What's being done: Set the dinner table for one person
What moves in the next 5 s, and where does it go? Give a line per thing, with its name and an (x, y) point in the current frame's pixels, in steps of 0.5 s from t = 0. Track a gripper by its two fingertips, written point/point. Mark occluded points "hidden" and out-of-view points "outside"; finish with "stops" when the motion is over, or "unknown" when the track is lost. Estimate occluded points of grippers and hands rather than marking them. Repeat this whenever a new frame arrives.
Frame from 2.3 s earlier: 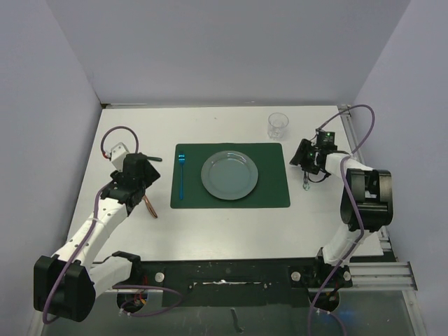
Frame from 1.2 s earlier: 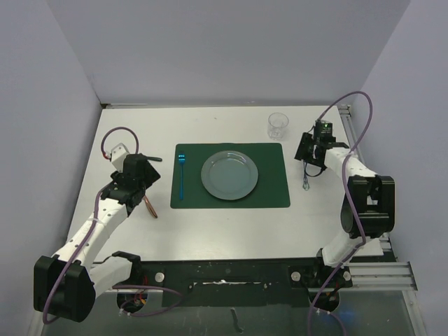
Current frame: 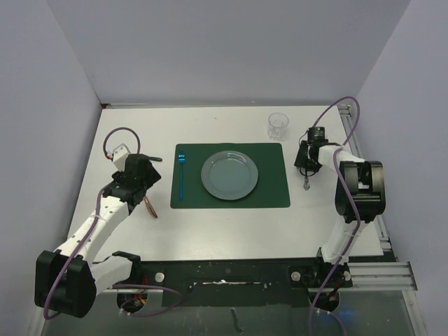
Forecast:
iridescent metal spoon: (306, 167) (304, 165) (301, 157) (281, 149) (235, 152) (199, 164) (184, 166) (183, 173) (188, 173) (188, 176) (188, 180)
robot's right gripper: (299, 167)/(307, 169) (302, 167)/(304, 168) (304, 159)/(306, 159) (285, 148)/(286, 149) (233, 152)/(234, 152) (198, 167)/(199, 167) (182, 168)/(183, 168) (182, 174)/(183, 174) (187, 175)/(188, 175) (187, 175)/(189, 175) (184, 175)/(193, 173)

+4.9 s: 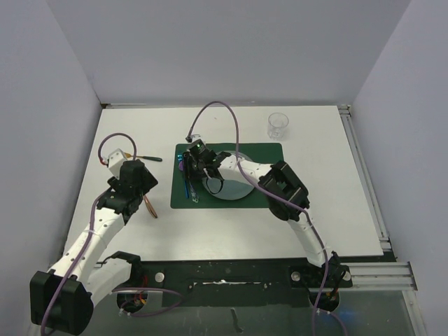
robot's left gripper: (134, 188)/(149, 177) (152, 186)/(166, 178) (178, 187)/(191, 182) (193, 171)/(207, 167) (185, 175)/(200, 173) (176, 188)/(190, 186) (177, 187)/(191, 184) (182, 184)/(195, 180) (183, 185)/(194, 181) stops
robot's right gripper: (184, 175)/(192, 174) (188, 159)/(196, 157) (234, 145)/(241, 145) (263, 158)/(270, 158) (270, 158)/(278, 159) (271, 162)/(279, 163) stops

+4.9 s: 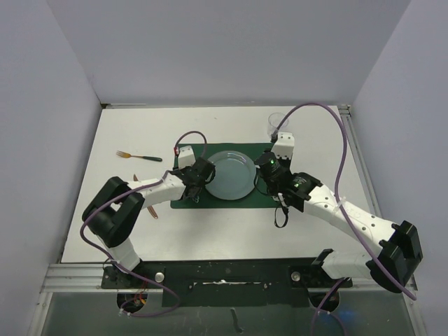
iridescent metal spoon: (188, 180) (191, 180) (193, 180) hidden hidden (187, 181) (160, 179) (159, 180) stops
robot's left gripper: (185, 184)/(195, 181) (187, 184)/(194, 182) (190, 183)/(191, 183) (188, 179)/(189, 179) (188, 175)/(189, 175) (189, 175)/(190, 174) (179, 176)/(180, 176) (174, 179)/(178, 176) (156, 171)/(166, 163) (153, 185)/(163, 180) (154, 185)/(158, 183)

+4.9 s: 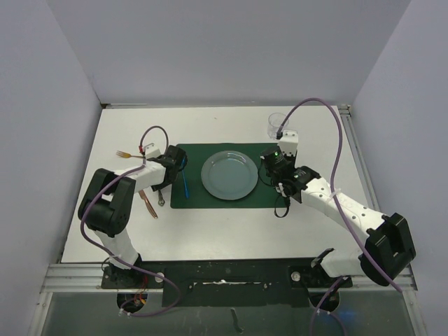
iridescent metal spoon: (160, 182) (154, 181) (154, 177) (156, 175) (160, 176) (169, 179) (178, 174) (188, 170) (192, 171) stops
robot's left gripper: (153, 186)/(159, 182) (151, 183)/(155, 180) (156, 175)/(157, 175) (157, 174)/(158, 174) (161, 175)/(162, 175) (170, 177)/(171, 177) (176, 175)/(177, 174) (189, 167)/(191, 166) (192, 172)/(193, 172) stops

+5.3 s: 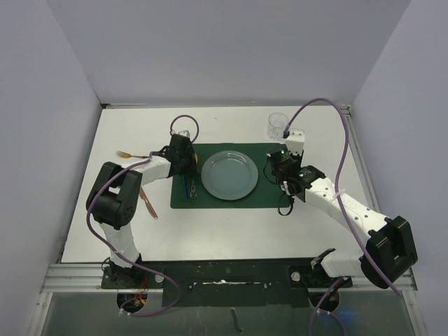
robot's left gripper: (192, 171)/(197, 170) (180, 146)/(187, 144) (155, 153)/(161, 151) (133, 143)/(139, 141) (141, 165)/(146, 162) (145, 163)/(149, 160) (151, 163)/(153, 160) (154, 163)/(157, 158) (154, 159)/(158, 150) (153, 159)/(157, 150) (153, 160)/(157, 154)
robot's right gripper: (281, 165)/(290, 166) (281, 166)/(290, 167) (286, 165)/(294, 166) (297, 165)/(306, 167) (299, 165)/(308, 167) (299, 166)/(308, 168) (297, 167)/(306, 169) (297, 166)/(306, 168) stops

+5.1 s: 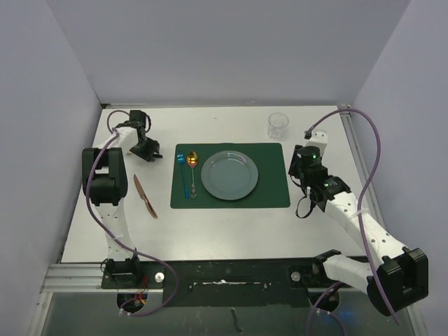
gold fork with dark handle: (140, 154) (142, 153) hidden hidden (260, 172) (268, 175) (273, 179) (276, 179) (274, 181) stops
robot's left gripper: (154, 160)/(157, 154) (157, 165)/(158, 163) (184, 156)/(186, 155) (232, 174)/(234, 173) (269, 194)/(270, 194) (274, 194)/(276, 194) (273, 199)/(274, 199) (277, 197)/(279, 196) (273, 197)/(278, 195) (270, 196)/(277, 194) (272, 199)/(279, 198)
robot's right gripper: (295, 163)/(304, 164) (305, 157)/(314, 159) (295, 162)/(304, 164) (289, 166)/(298, 168) (297, 164)/(306, 167) (300, 166)/(309, 169) (301, 165)/(311, 168) (303, 165)/(312, 168) (302, 166)/(312, 168) (296, 166)/(305, 169) (295, 167)/(304, 170)

